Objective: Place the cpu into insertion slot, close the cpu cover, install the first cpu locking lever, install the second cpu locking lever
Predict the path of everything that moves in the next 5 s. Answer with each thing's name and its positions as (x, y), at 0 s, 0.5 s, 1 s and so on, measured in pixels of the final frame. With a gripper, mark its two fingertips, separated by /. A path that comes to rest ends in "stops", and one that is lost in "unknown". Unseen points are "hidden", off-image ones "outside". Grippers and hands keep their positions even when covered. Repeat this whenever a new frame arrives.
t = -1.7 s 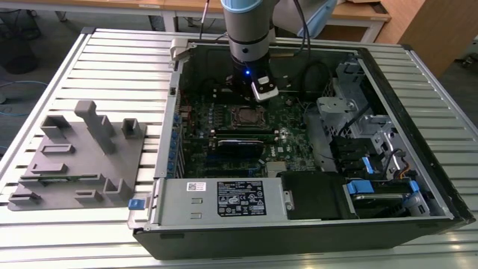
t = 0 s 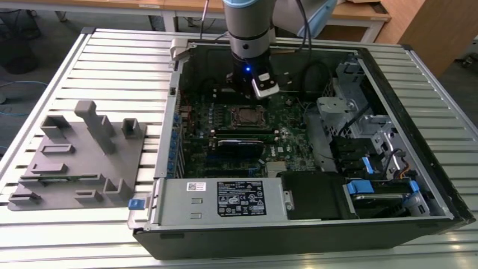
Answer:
gripper: (254, 110)/(254, 110) (254, 107)/(254, 107) (255, 106)/(254, 106) (255, 106)/(254, 106) (254, 106)/(254, 106) (251, 107)/(251, 107) (246, 107)/(246, 107) stops

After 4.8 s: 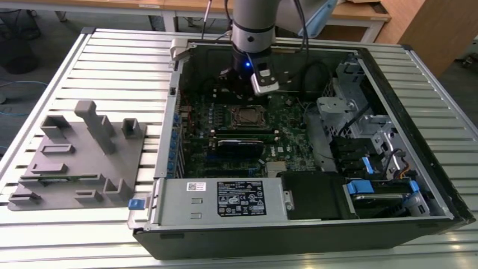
gripper: (244, 111)/(244, 111) (246, 112)/(246, 112) (246, 114)/(246, 114) (246, 116)/(246, 116) (247, 116)/(247, 116) (248, 117)/(248, 117) (249, 118)/(249, 118) stops

